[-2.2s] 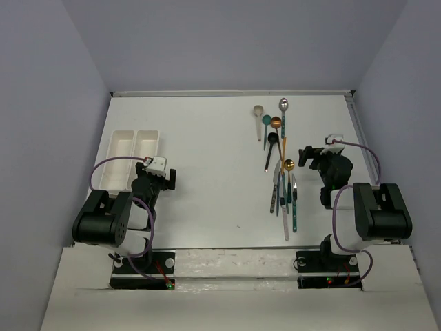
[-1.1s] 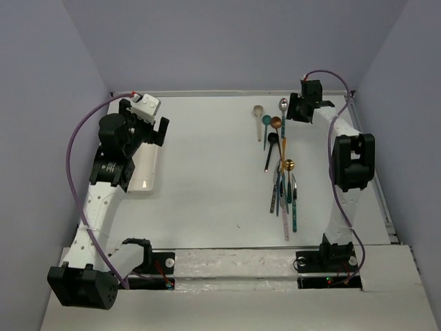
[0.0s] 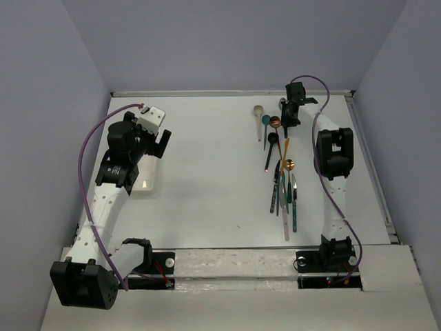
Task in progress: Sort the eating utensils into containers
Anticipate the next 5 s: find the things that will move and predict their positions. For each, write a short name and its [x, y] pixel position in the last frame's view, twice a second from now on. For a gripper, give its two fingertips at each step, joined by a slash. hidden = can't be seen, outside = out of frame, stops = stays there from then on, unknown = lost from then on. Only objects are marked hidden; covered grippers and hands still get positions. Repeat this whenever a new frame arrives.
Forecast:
silver spoon with green handle: [284, 117] [288, 118] [226, 88] [169, 123] [166, 119] [159, 122] [134, 130] [109, 145] [117, 154] [120, 160] [121, 162]
robot's left gripper: [141, 126]/[164, 138] [144, 129]/[166, 141] [158, 118]/[179, 131] [157, 119]/[179, 131] [158, 123]/[174, 129] [173, 124]/[174, 125] [113, 121]/[115, 122] [113, 143]/[115, 144] [118, 151]/[120, 152] [118, 154]/[124, 155] [116, 149]/[125, 151]
robot's right gripper: [284, 126]/[286, 126] [290, 125]/[290, 125] [233, 106]/[233, 106] [179, 140]/[179, 140] [174, 137]/[174, 137] [172, 139]/[172, 139] [179, 154]/[199, 141] [210, 158]/[230, 149] [224, 162]/[243, 154] [226, 161]/[245, 153] [262, 143]/[276, 142]

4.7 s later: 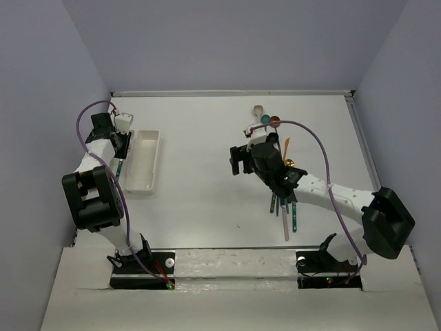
gold spoon with dark green handle: [289, 179] [289, 179] [289, 179] [289, 179] [288, 177] [289, 151] [235, 133] [178, 129] [173, 123] [170, 122] [170, 127]
robot's left gripper: [117, 152]/[124, 154] [114, 139]/[125, 142] [121, 139]/[134, 143] [125, 140]/[138, 145] [125, 140]/[139, 146] [124, 139]/[139, 145] [144, 126]/[158, 135] [164, 130]/[178, 141] [168, 128]/[179, 138] [163, 121]/[175, 128] [174, 123]/[174, 123]
robot's right gripper: [232, 158]/[252, 151] [278, 145]/[291, 146] [286, 181]/[296, 183] [288, 190]/[292, 190] [286, 187]/[289, 187] [290, 176]/[291, 176] [230, 130]/[230, 129] [176, 132]/[176, 132] [175, 132]/[176, 131] [174, 135]/[174, 134] [170, 138]/[171, 138]

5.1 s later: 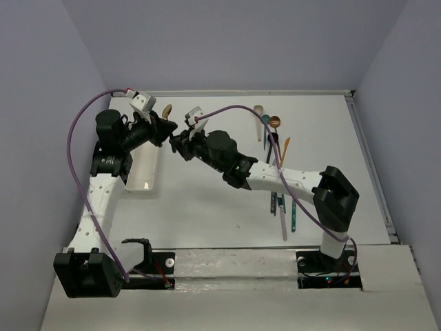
gold spoon with dark green handle: [170, 128] [123, 124] [111, 148] [116, 159] [118, 163] [117, 164] [116, 165] [116, 165] hidden hidden hidden
black spoon: [270, 150] [270, 150] [270, 150] [270, 150] [270, 150] [270, 150] [270, 150] [266, 148] [207, 137] [190, 142] [181, 143]
robot's left gripper: [176, 124]/[176, 124] [127, 118]/[127, 118] [114, 147]/[114, 147] [122, 158]/[125, 159] [118, 154]/[124, 154] [114, 138]/[123, 140] [116, 142]/[126, 144] [119, 139]/[129, 141] [162, 128]/[175, 141] [171, 135]/[183, 147] [173, 132]/[184, 144]
robot's right gripper: [170, 139]/[171, 138] [173, 154]/[192, 140] [190, 162]/[209, 148] [199, 162]/[220, 152] [249, 147]/[265, 146] [273, 143]/[287, 146] [264, 151]/[272, 152] [265, 151]/[265, 151] [202, 135]/[202, 135] [182, 146]/[183, 146] [177, 146]/[177, 146]

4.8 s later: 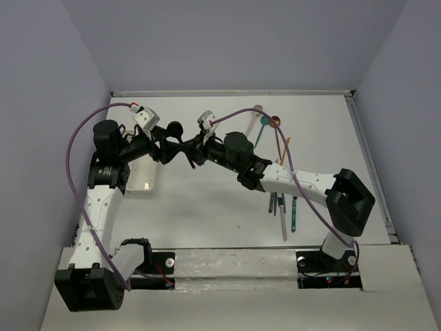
black spoon: [182, 143] [179, 143] [176, 141] [161, 136] [116, 131] [119, 152] [122, 161] [122, 165] stops
robot's left gripper: [173, 133]/[185, 145] [176, 133]/[182, 138] [180, 138]/[180, 138] [173, 134]/[173, 134] [113, 130]/[113, 130] [119, 153]/[119, 153] [125, 157]/[125, 157] [117, 153]/[127, 154] [113, 144]/[124, 146] [114, 142]/[126, 144] [114, 136]/[127, 139]
robot's right gripper: [178, 146]/[178, 146] [175, 147]/[175, 146] [172, 146]/[172, 146] [166, 154]/[176, 141] [184, 154]/[200, 142] [191, 155]/[208, 145] [197, 156]/[214, 147] [240, 123]/[257, 124] [244, 118]/[260, 118] [248, 125]/[256, 125] [249, 126]/[250, 126]

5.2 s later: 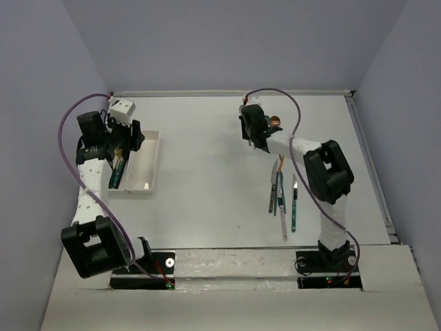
beige spoon: [247, 125] [190, 111] [180, 117] [174, 121] [152, 133] [118, 149] [119, 160] [123, 161] stops
copper spoon: [277, 136] [277, 136] [277, 136] [277, 136] [277, 136] [277, 136] [277, 136] [277, 136] [277, 136] [276, 132] [272, 123]
robot's left gripper: [132, 132]/[146, 136] [169, 126]/[185, 139] [167, 121]/[183, 130] [166, 119]/[180, 125] [173, 124]/[173, 124] [118, 143]/[118, 143] [121, 158]/[121, 158] [115, 156]/[127, 158] [109, 145]/[123, 148] [110, 143]/[125, 146] [113, 140]/[128, 144]
robot's right gripper: [245, 129]/[246, 129] [192, 122]/[193, 121] [182, 129]/[183, 128] [176, 134]/[177, 133] [169, 141]/[175, 135] [177, 152]/[193, 140] [183, 152]/[200, 141] [240, 132]/[256, 132] [272, 130]/[283, 131] [274, 140]/[280, 140] [278, 140]/[278, 140]

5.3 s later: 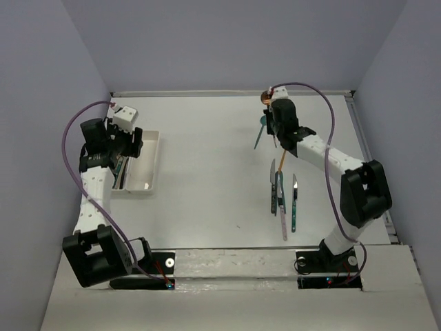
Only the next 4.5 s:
copper spoon: [270, 117] [199, 131] [171, 142] [167, 144] [136, 144] [116, 151] [120, 158] [122, 161] stops
robot's left gripper: [128, 137]/[143, 142] [158, 131]/[173, 143] [161, 129]/[176, 140] [169, 133]/[171, 134] [129, 129]/[133, 130] [117, 142]/[120, 143] [118, 148]/[123, 149] [114, 144]/[122, 146] [107, 129]/[119, 132] [116, 139]/[128, 142]
robot's right gripper: [269, 120]/[269, 120] [188, 142]/[188, 142] [173, 144]/[173, 144] [168, 149]/[168, 149] [166, 156]/[181, 142] [176, 158]/[192, 145] [182, 158]/[198, 146] [210, 140]/[227, 134] [241, 128]/[258, 128] [251, 125]/[266, 126]

